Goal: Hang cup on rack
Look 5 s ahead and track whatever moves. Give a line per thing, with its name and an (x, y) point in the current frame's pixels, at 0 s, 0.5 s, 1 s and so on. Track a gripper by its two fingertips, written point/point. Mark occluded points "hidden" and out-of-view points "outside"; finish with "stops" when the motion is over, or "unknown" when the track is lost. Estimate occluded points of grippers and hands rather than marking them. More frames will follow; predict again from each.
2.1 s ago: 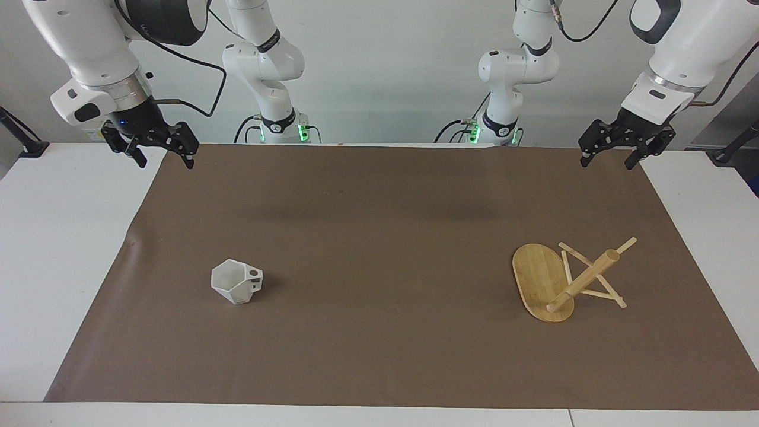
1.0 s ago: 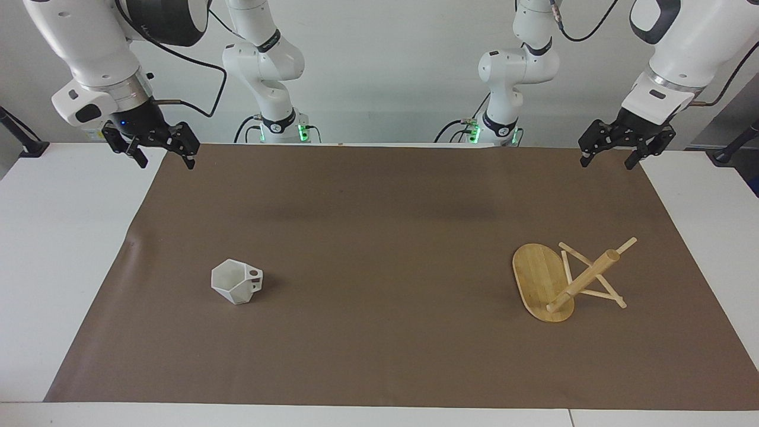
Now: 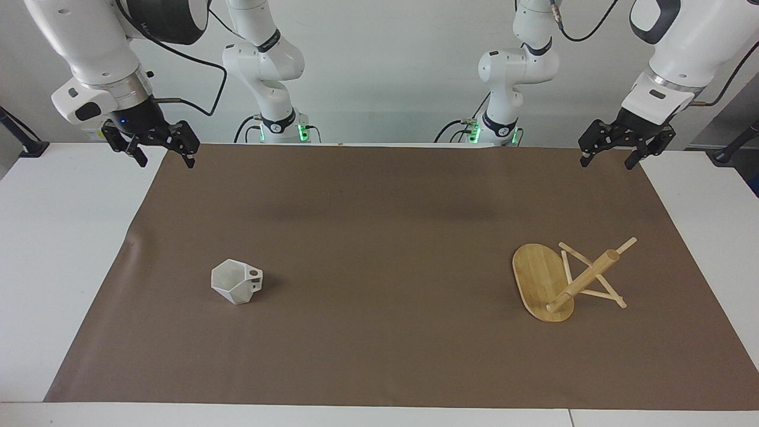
robot's right gripper: (146, 164)/(190, 165) (146, 164)/(190, 165) (146, 164)/(190, 165) (146, 166)/(190, 168) (147, 191)/(191, 192) (164, 230)/(205, 231) (181, 267)/(220, 267) (188, 281)/(226, 280) (195, 281)/(231, 281) (199, 281)/(229, 281) (210, 283)/(220, 283)

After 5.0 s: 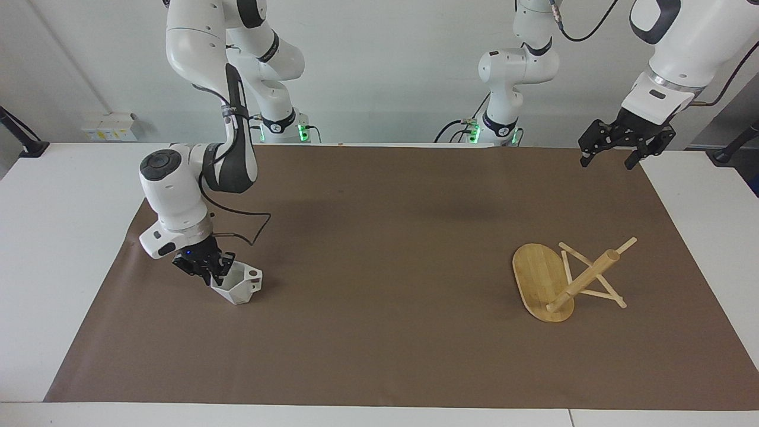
white hexagonal cup: (236, 282) (233, 283) (232, 282) (234, 272) (252, 259) (283, 249) (326, 233) (362, 219) (402, 198) (440, 174) (470, 154)
robot's left gripper: (586, 163)/(628, 165) (586, 163)/(628, 165) (586, 163)/(628, 165) (586, 163)/(628, 164) (583, 159)/(622, 155) (570, 151)/(605, 142) (544, 145)/(567, 130) (530, 154)/(532, 131) (520, 170)/(509, 143) (521, 194)/(505, 163) (522, 202)/(506, 169)
robot's right gripper: (209, 283)/(221, 283) (213, 283)/(216, 283) (213, 282)/(215, 282) (208, 271)/(211, 272) (225, 257)/(227, 257) (261, 251)/(263, 250) (309, 235)/(311, 234) (342, 224)/(344, 223) (380, 207)/(381, 206) (424, 181)/(426, 180) (451, 164)/(453, 163)

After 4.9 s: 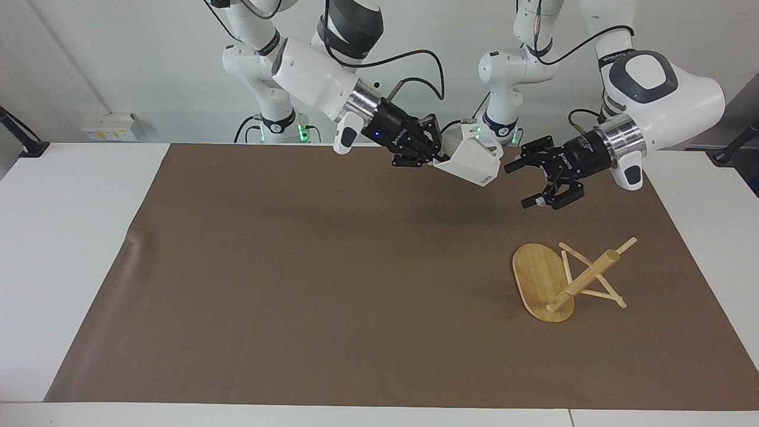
white hexagonal cup: (468, 155) (476, 151) (476, 151) (476, 151) (475, 151) (474, 151) (474, 153) (476, 155) (508, 179) (509, 206) (506, 222)
robot's left gripper: (524, 204)/(508, 171) (512, 188)/(501, 154) (506, 182)/(497, 148) (494, 179)/(487, 146) (489, 177)/(483, 152) (489, 177)/(483, 152) (489, 177)/(484, 153) (495, 184)/(490, 159) (528, 198)/(518, 172) (528, 218)/(511, 195) (533, 230)/(512, 209)
robot's right gripper: (448, 166)/(450, 164) (455, 162)/(457, 161) (455, 162)/(457, 161) (455, 162)/(457, 161) (454, 162)/(456, 161) (450, 167)/(460, 157) (434, 173)/(464, 147) (432, 175)/(462, 148) (387, 205)/(422, 183) (320, 234)/(355, 218) (230, 257)/(268, 243)

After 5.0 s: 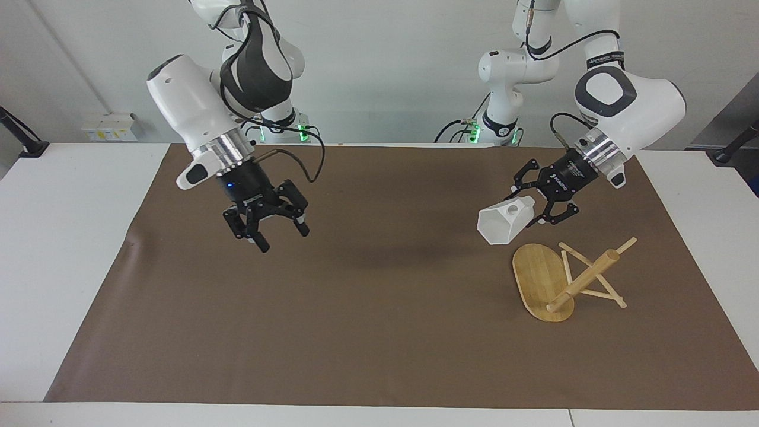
white hexagonal cup: (505, 221) (514, 234) (534, 248) (538, 251) (542, 253) (549, 258) (553, 259) (563, 263) (567, 266) (566, 276) (566, 274)
robot's left gripper: (532, 229)/(511, 208) (542, 238)/(518, 220) (552, 243)/(527, 229) (552, 244)/(527, 231) (555, 248)/(530, 236) (559, 250)/(534, 240) (563, 251)/(539, 242) (567, 253)/(544, 246) (569, 255)/(547, 249) (572, 253)/(543, 244) (581, 242)/(554, 230)
robot's right gripper: (234, 256)/(272, 243) (169, 235)/(211, 226) (139, 224)/(185, 219) (140, 197)/(184, 195) (151, 177)/(194, 175) (156, 168)/(197, 167) (152, 162)/(193, 161) stops

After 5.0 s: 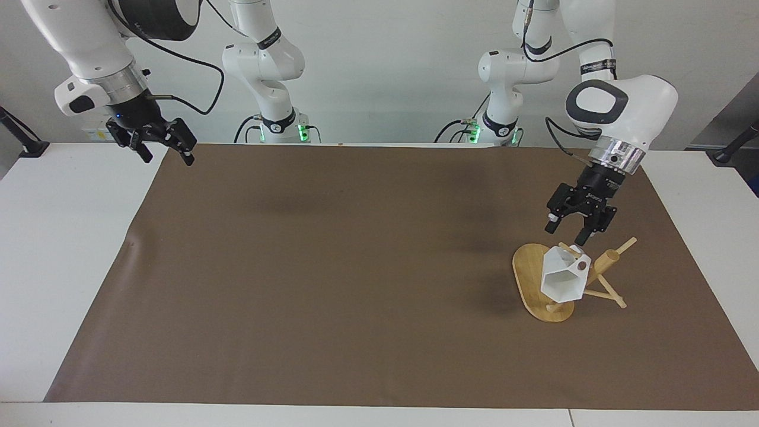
robot's left gripper: (579, 243)/(552, 232) (595, 225)/(561, 211) (618, 212)/(577, 199) (618, 213)/(578, 193) (598, 206)/(575, 180) (588, 192)/(592, 170) (590, 180)/(615, 166) (576, 157)/(614, 153) (566, 155)/(606, 153) stops

